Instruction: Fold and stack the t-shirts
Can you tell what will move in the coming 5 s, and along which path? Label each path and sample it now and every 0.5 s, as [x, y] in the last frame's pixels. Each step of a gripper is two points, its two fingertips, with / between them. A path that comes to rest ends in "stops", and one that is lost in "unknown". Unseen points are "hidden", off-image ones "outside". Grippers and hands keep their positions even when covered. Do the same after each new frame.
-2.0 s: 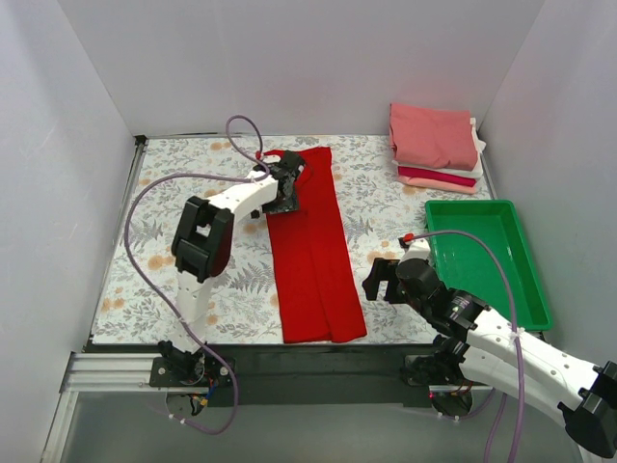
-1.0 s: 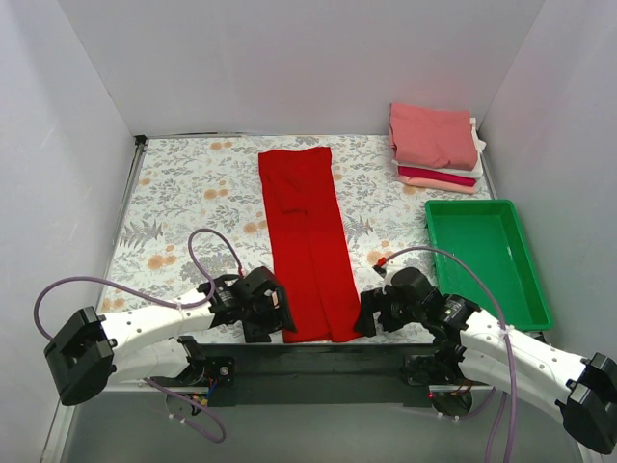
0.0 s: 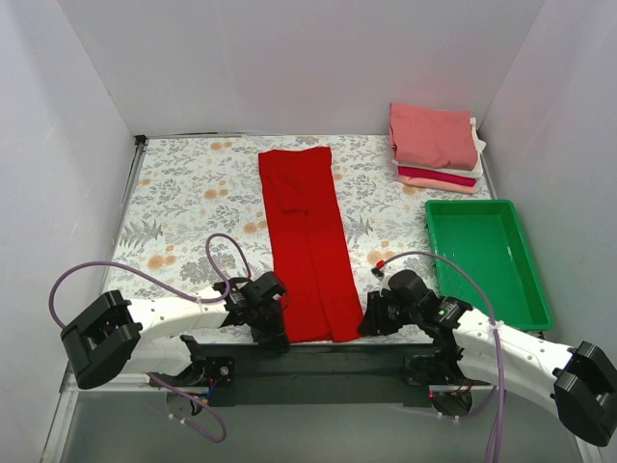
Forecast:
red t-shirt: [309, 243] [309, 242] [306, 230] [304, 217] [303, 211] [303, 210] [303, 209] [303, 209] [303, 209] [303, 209] [307, 226]
robot's left gripper: [282, 346]/[289, 344] [289, 338]/[291, 337] [295, 302]/[297, 302] [288, 254]/[289, 254] [281, 233]/[282, 232] [278, 230]/[280, 229] [270, 230]/[288, 221] [263, 249]/[288, 235] [262, 276]/[284, 263] [276, 270]/[279, 269] [279, 289]/[280, 288]
robot's right gripper: [358, 330]/[363, 329] [359, 328]/[359, 328] [347, 295]/[347, 295] [336, 239]/[336, 239] [332, 215]/[332, 215] [330, 210]/[330, 210] [319, 208]/[338, 206] [328, 231]/[354, 227] [340, 253]/[354, 252] [343, 258]/[348, 258] [350, 281]/[350, 281]

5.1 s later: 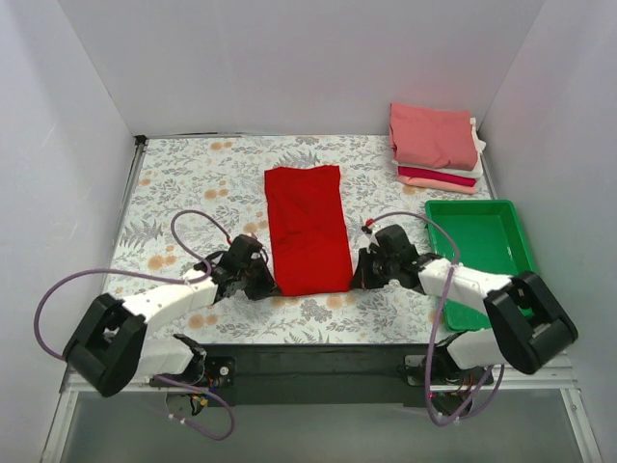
red t-shirt: [308, 231] [317, 246] [316, 231] [318, 225] [317, 221] [314, 216] [309, 210] [309, 210] [309, 210] [307, 210] [318, 195]
robot's left gripper: [279, 292]/[281, 291] [289, 293]/[290, 293] [296, 249]/[298, 248] [282, 216]/[283, 215] [276, 202]/[278, 201] [273, 196]/[274, 195] [254, 194]/[276, 177] [242, 226]/[266, 207] [207, 212]/[231, 188] [201, 220]/[225, 196] [195, 222]/[219, 197]
robot's right gripper: [351, 284]/[351, 284] [360, 292]/[360, 292] [358, 239]/[358, 239] [357, 207]/[357, 207] [352, 191]/[352, 191] [345, 183]/[345, 183] [336, 171]/[355, 173] [337, 200]/[359, 198] [333, 209]/[355, 203] [328, 210]/[334, 208] [347, 186]/[347, 185]

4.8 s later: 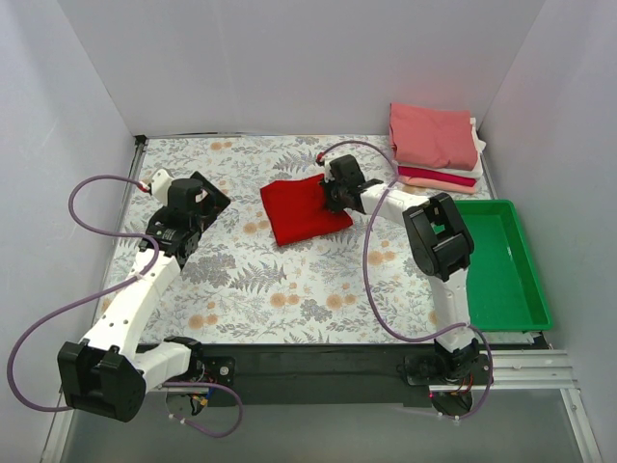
red t-shirt: [305, 209] [338, 173] [376, 133] [385, 119] [393, 106] [402, 95] [414, 91] [413, 99] [417, 110] [427, 122] [435, 131]
robot's right gripper: [329, 205]/[329, 205] [363, 159]/[363, 159] [384, 125]/[384, 125] [392, 115]/[393, 115] [397, 101]/[398, 100] [412, 86]/[412, 86] [424, 82]/[425, 82] [422, 89]/[423, 89] [431, 101]/[432, 101] [447, 116]/[448, 116] [437, 129]/[467, 122]

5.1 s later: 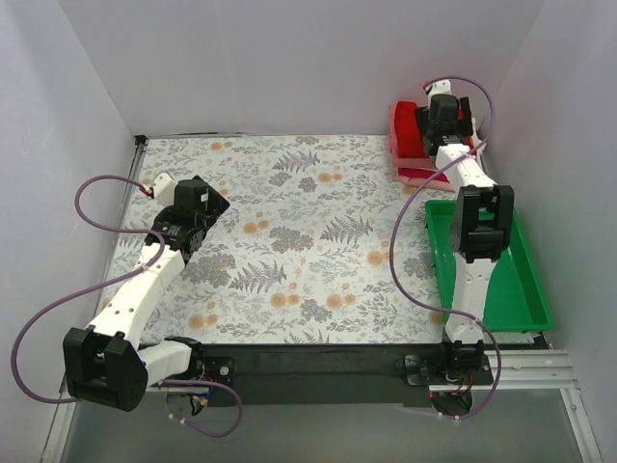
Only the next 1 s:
robot's left gripper: [194, 226]/[218, 200] [196, 225]/[220, 198] [201, 241]/[223, 214]
robot's right gripper: [435, 130]/[465, 124] [424, 150]/[457, 153] [413, 242]/[443, 248]

